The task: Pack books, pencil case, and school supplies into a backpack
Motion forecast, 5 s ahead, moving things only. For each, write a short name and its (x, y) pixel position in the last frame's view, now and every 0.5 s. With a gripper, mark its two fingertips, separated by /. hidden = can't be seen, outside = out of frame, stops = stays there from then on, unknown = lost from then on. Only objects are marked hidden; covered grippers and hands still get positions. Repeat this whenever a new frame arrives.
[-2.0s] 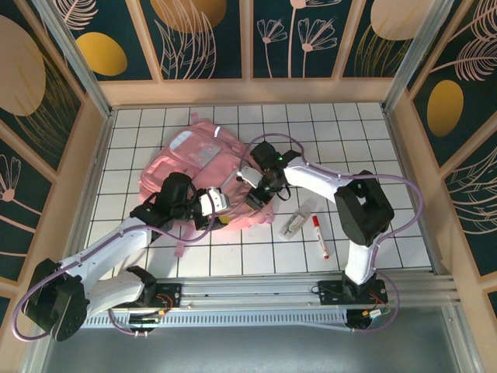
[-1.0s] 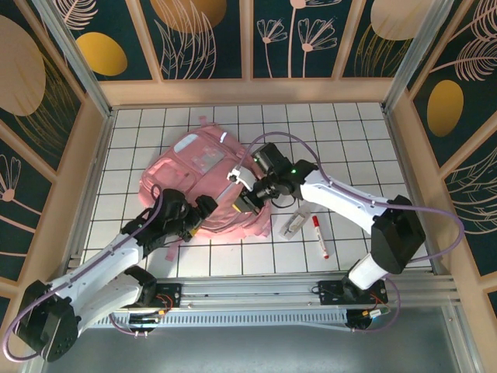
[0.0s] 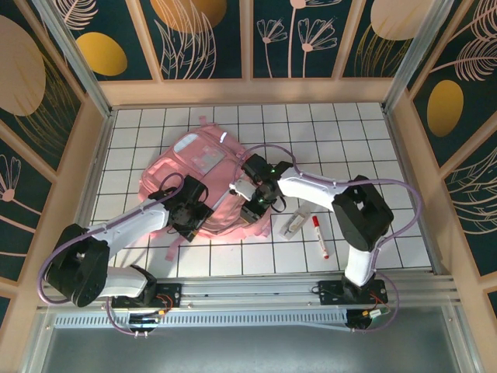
pink backpack: (206, 184) (205, 178) (203, 173) (200, 172) stops
robot's left gripper: (196, 232)/(207, 216) (200, 219)/(200, 219) (173, 196)/(173, 196) (162, 203)/(177, 194) (175, 230)/(192, 217) (187, 231)/(196, 222) (190, 227)/(193, 223) stops
robot's right gripper: (243, 217)/(246, 212) (245, 212)/(245, 212) (256, 194)/(256, 193) (226, 200)/(231, 195) (207, 214)/(215, 208) (203, 219)/(213, 212) (210, 210)/(221, 203) (205, 217)/(216, 208) (203, 217)/(214, 206) (195, 221)/(199, 216) (199, 207)/(208, 202)

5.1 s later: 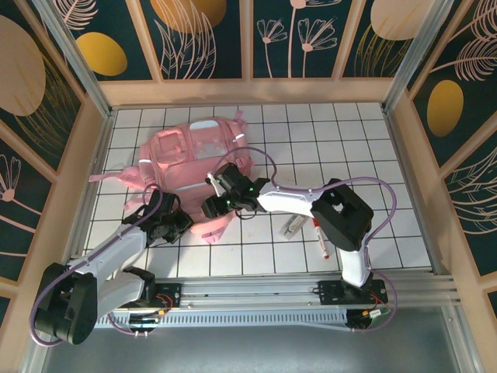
pink backpack: (196, 172) (195, 171) (195, 170) (198, 169) (205, 166) (207, 165) (207, 166) (209, 165) (210, 165) stops
robot's left gripper: (189, 225)/(191, 224) (180, 207)/(193, 201) (185, 169)/(197, 181) (186, 198)/(187, 210) (189, 198)/(189, 199) (197, 187)/(197, 187) (199, 177)/(206, 196) (200, 185)/(201, 185) (204, 171)/(204, 171) (208, 175)/(208, 175) (208, 175)/(208, 175)
robot's right gripper: (203, 209)/(213, 203) (202, 213)/(214, 204) (203, 213)/(209, 206) (216, 211)/(222, 204) (221, 208)/(226, 202) (229, 207)/(237, 199) (230, 205)/(238, 197) (237, 196)/(246, 188) (233, 195)/(242, 187) (227, 202)/(235, 191) (227, 198)/(227, 197)

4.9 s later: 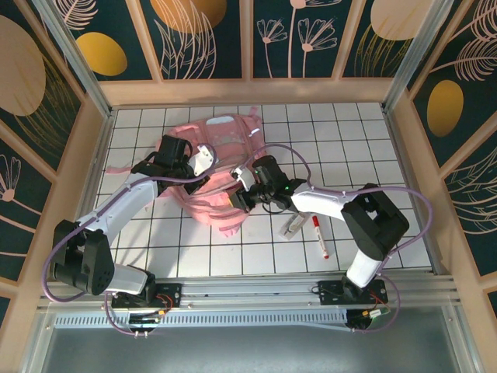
pink backpack: (212, 168) (212, 168) (212, 168) (212, 169) (213, 173) (214, 176) (215, 176) (216, 176) (216, 176) (214, 177) (213, 182)
robot's left gripper: (208, 175)/(208, 175) (208, 176)/(208, 176) (208, 177)/(208, 177) (207, 181)/(207, 181) (209, 190)/(209, 190) (207, 193)/(207, 193) (209, 185)/(209, 185) (209, 185)/(209, 185) (209, 187)/(209, 187) (211, 192)/(211, 193) (229, 192)/(234, 209)
robot's right gripper: (227, 198)/(228, 197) (227, 202)/(229, 200) (223, 198)/(226, 196) (228, 197)/(228, 197) (254, 186)/(255, 186) (247, 192)/(253, 187) (232, 202)/(239, 194) (231, 203)/(237, 199) (240, 200)/(241, 199) (249, 201)/(249, 201) (238, 201)/(238, 201)

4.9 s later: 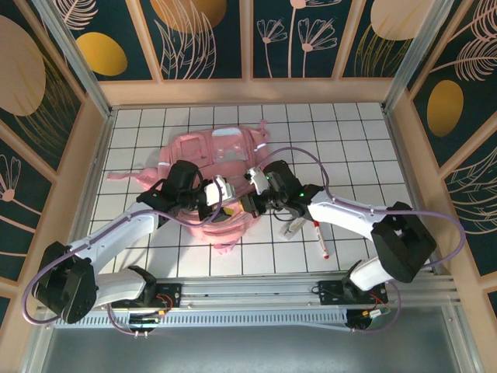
pink backpack: (213, 182) (213, 182) (214, 186) (215, 190) (220, 185) (224, 181) (226, 182) (226, 186) (227, 190) (229, 193) (228, 194)
robot's left gripper: (229, 193)/(234, 210) (229, 196)/(229, 196) (227, 205)/(227, 205) (216, 222)/(216, 222) (215, 223)/(215, 230) (223, 184)/(227, 204) (225, 186)/(229, 205) (229, 194)/(229, 194) (220, 201)/(220, 201) stops
robot's right gripper: (239, 202)/(239, 202) (238, 200)/(238, 200) (260, 187)/(260, 187) (258, 175)/(258, 175) (267, 161)/(279, 157) (294, 137)/(321, 137) (283, 153)/(306, 145) (272, 167)/(289, 150) (271, 190)/(273, 169) (260, 197)/(259, 183) (260, 199)/(259, 187)

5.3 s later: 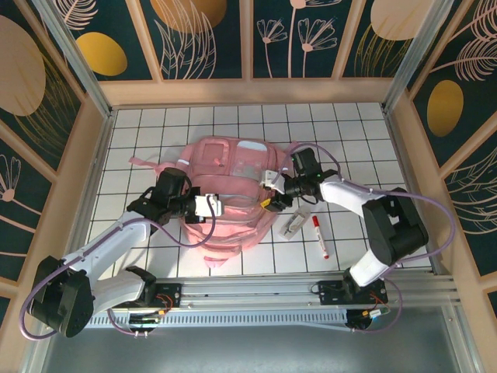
pink backpack: (228, 194) (228, 194) (230, 192) (231, 191) (221, 186) (209, 192) (215, 190) stops
robot's left gripper: (219, 204)/(219, 204) (218, 203)/(218, 204) (219, 199)/(219, 199) (226, 199)/(226, 199) (228, 190)/(228, 190) (237, 189)/(238, 189) (244, 186)/(250, 188) (227, 152)/(242, 154) (245, 167)/(261, 170) (247, 181)/(262, 185) (251, 180)/(251, 180)
robot's right gripper: (261, 203)/(261, 188) (257, 205)/(256, 197) (259, 200)/(259, 200) (255, 206)/(255, 206) (251, 181)/(251, 181) (251, 175)/(251, 175) (249, 193)/(249, 193) (248, 198)/(248, 198) (253, 202)/(253, 202) stops

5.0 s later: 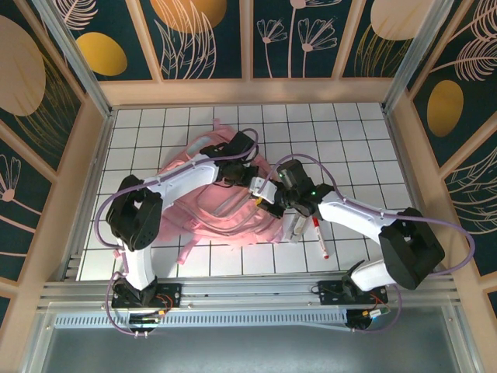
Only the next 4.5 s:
pink backpack: (219, 190) (205, 191) (203, 191) (200, 188) (203, 188) (211, 192) stops
robot's left gripper: (251, 179)/(251, 179) (226, 165)/(226, 165) (227, 161)/(227, 161) (223, 160)/(223, 160) (226, 157)/(226, 157) (242, 167)/(242, 167) (238, 166)/(238, 166) (236, 166)/(236, 166) (205, 166)/(219, 164) (220, 183)/(238, 188)
robot's right gripper: (255, 199)/(255, 199) (244, 196)/(244, 196) (217, 222)/(217, 222) (194, 225)/(198, 218) (232, 220)/(245, 209) (239, 183)/(254, 186) (230, 180)/(241, 183) (230, 183)/(237, 186) (230, 179)/(233, 180) (228, 176)/(231, 178)

